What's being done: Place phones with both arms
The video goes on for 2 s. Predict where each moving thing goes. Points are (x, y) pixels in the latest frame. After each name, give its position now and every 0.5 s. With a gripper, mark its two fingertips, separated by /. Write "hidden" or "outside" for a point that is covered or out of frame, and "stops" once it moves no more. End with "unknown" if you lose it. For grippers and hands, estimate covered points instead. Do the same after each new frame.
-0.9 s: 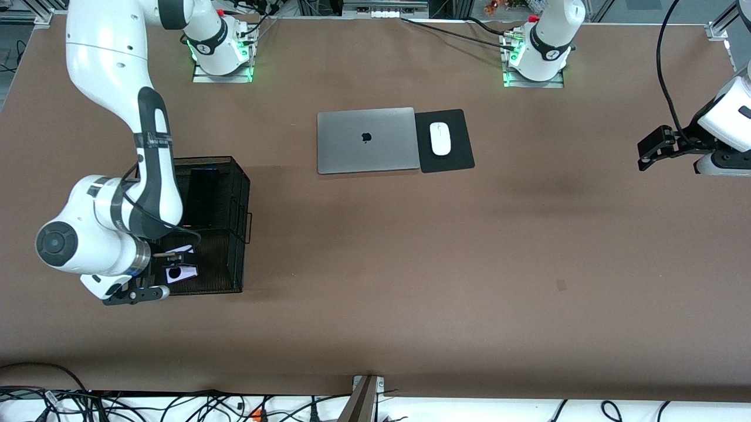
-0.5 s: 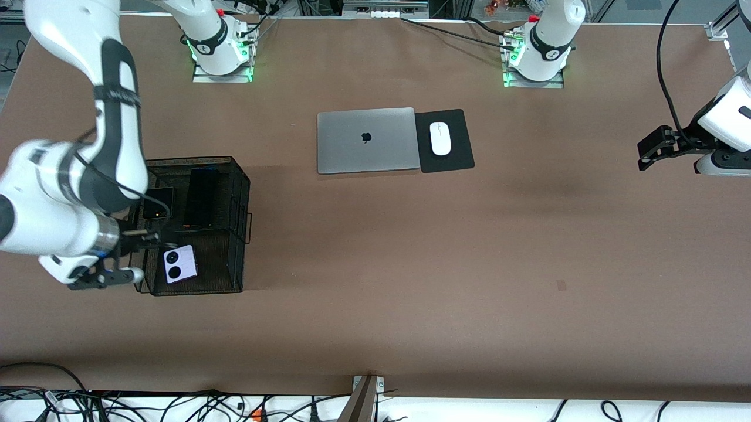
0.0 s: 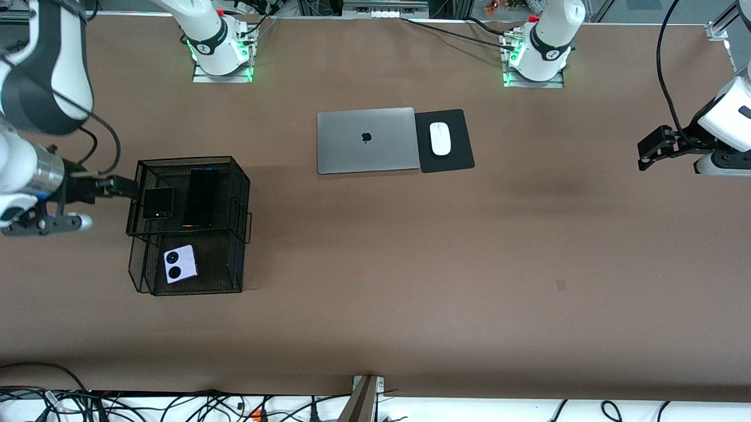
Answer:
robot's right gripper: (95, 200)/(136, 196) (66, 157)/(110, 155) (48, 142)/(95, 142) stops

